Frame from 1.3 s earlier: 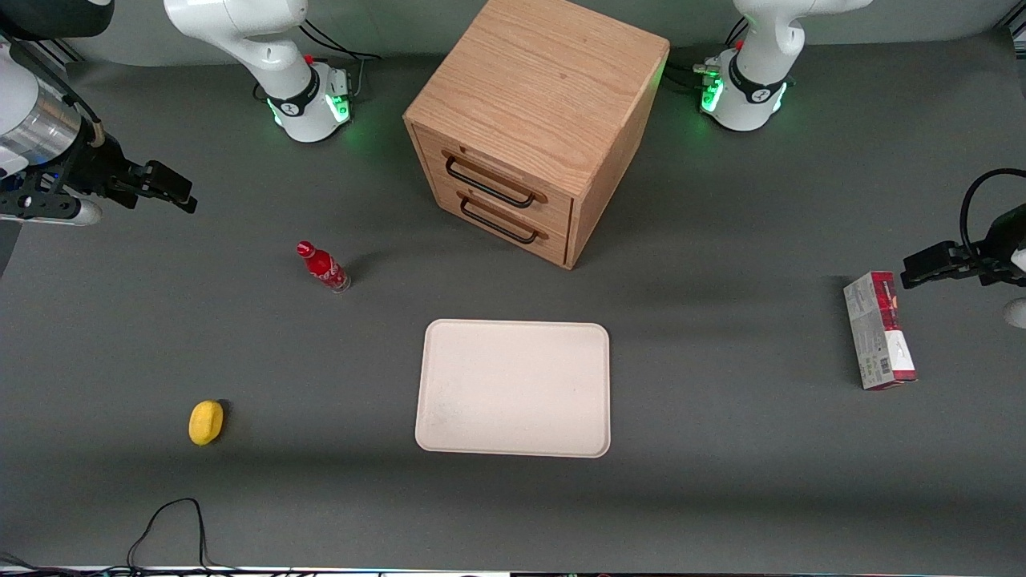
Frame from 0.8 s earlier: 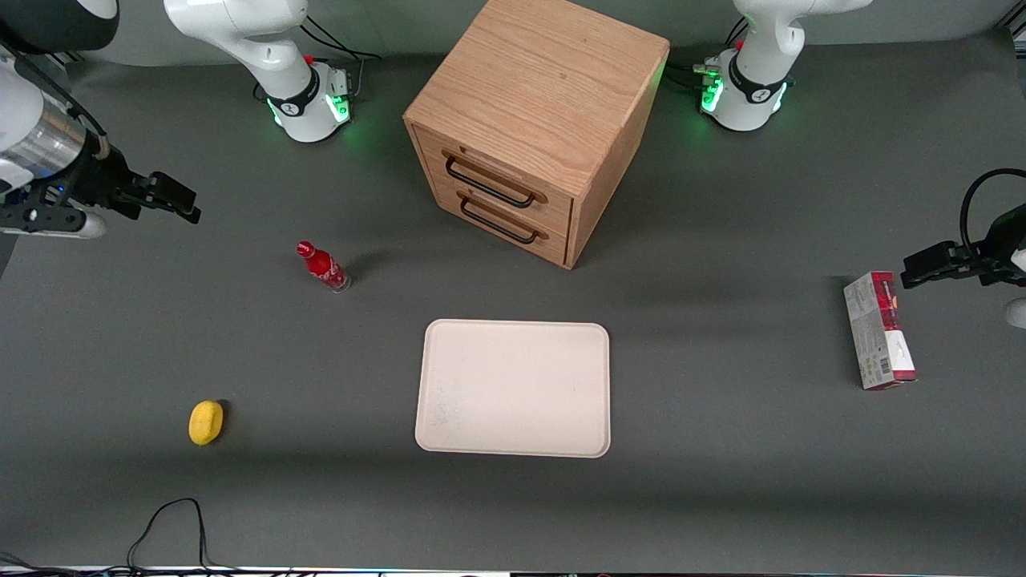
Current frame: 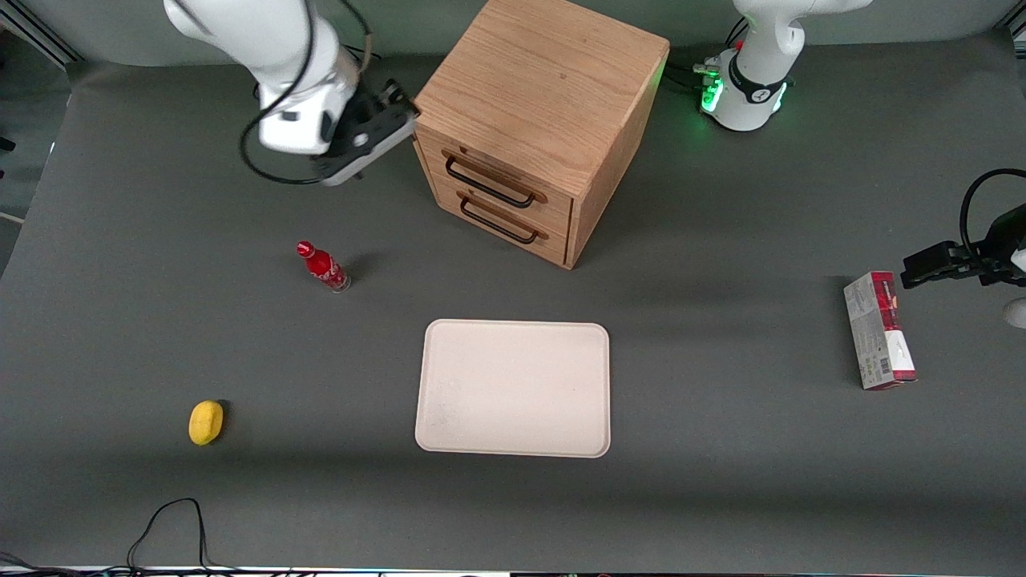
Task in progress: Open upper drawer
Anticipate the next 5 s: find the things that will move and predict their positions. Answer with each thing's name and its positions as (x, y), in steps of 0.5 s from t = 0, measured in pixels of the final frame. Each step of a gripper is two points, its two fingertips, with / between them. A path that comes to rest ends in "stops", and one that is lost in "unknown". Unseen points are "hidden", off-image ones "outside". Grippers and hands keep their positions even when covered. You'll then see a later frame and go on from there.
wooden upper drawer with black handle: (529, 127) (529, 127) (529, 127) (529, 127) (524, 134) (499, 173) (475, 212) (455, 242) stops
gripper: (362, 173)/(410, 138) (425, 173)/(454, 125) (451, 205)/(477, 160) (458, 223)/(484, 180) (465, 234)/(490, 192) (435, 284)/(460, 241) (391, 340)/(422, 298) (354, 370)/(392, 328) (228, 371)/(284, 330) (160, 254)/(221, 247) (143, 204)/(201, 200)

